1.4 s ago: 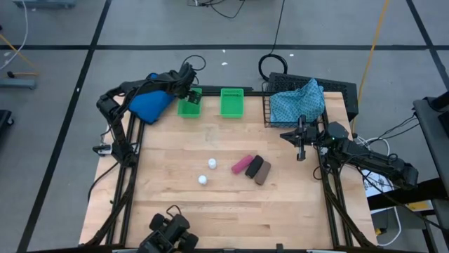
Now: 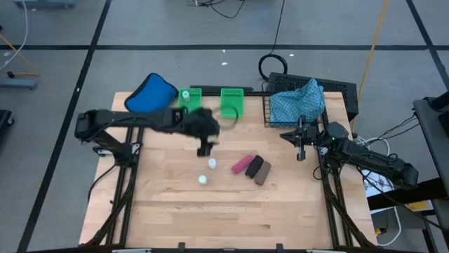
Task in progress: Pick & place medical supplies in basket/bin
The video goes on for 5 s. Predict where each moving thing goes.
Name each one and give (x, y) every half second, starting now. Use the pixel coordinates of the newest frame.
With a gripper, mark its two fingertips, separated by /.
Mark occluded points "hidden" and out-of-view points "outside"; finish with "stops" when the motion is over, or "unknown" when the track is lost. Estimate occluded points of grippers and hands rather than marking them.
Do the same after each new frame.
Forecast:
small white bottle: (212, 163) hidden hidden hidden hidden hidden hidden hidden hidden hidden (209, 127)
robot's left gripper: (220, 130)/(220, 143) (215, 151)/(215, 164) (213, 154)/(214, 166) (214, 155)/(215, 167) (211, 155)/(212, 166) (213, 156)/(214, 168) (214, 157)/(214, 169) (213, 156)/(213, 167) (214, 158)/(214, 164) (216, 142)/(217, 149) (210, 126)/(212, 132)

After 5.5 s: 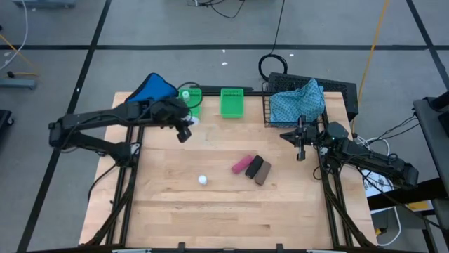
small white bottle: (192, 121) (185, 117) (182, 108) (183, 97) (192, 80) (188, 77) hidden hidden hidden hidden hidden
robot's left gripper: (190, 116)/(194, 122) (184, 113)/(188, 117) (180, 106)/(185, 109) (180, 94)/(185, 98) (191, 77)/(197, 81) (185, 76)/(191, 78) (190, 92)/(195, 94) (192, 94)/(197, 96) (193, 98)/(198, 100) stops

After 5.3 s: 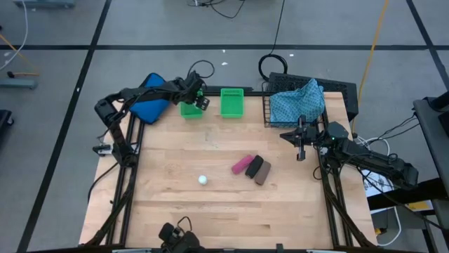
robot's left gripper: (193, 96)/(202, 100) (193, 88)/(201, 93) (206, 100)/(212, 107) (215, 142)/(216, 152) (202, 156)/(203, 168) (204, 174)/(204, 185) stops

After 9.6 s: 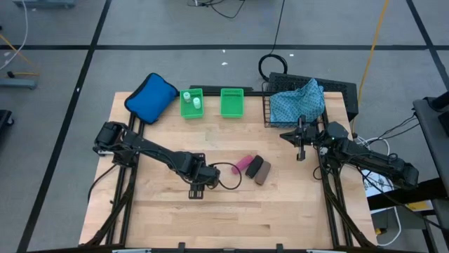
robot's left gripper: (201, 173)/(201, 184) (202, 174)/(201, 184) (202, 174)/(201, 184) (202, 174)/(202, 184) (202, 175)/(202, 183) (203, 171)/(203, 178) (209, 151)/(210, 158) (202, 120)/(204, 127) (189, 97)/(192, 102) (183, 102)/(187, 107) (186, 101)/(189, 105)

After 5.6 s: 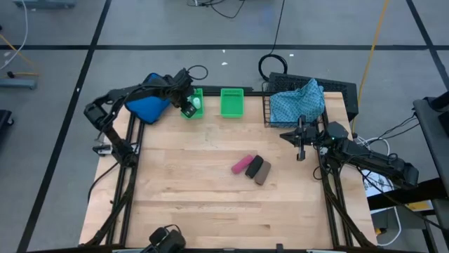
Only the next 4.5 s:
robot's left gripper: (186, 105)/(190, 109) (188, 107)/(192, 111) (187, 107)/(193, 112) (187, 106)/(193, 111) (186, 97)/(191, 103) (176, 84)/(182, 90) (162, 86)/(168, 91) (178, 100)/(182, 105) (194, 125)/(193, 133) (192, 140)/(191, 151)

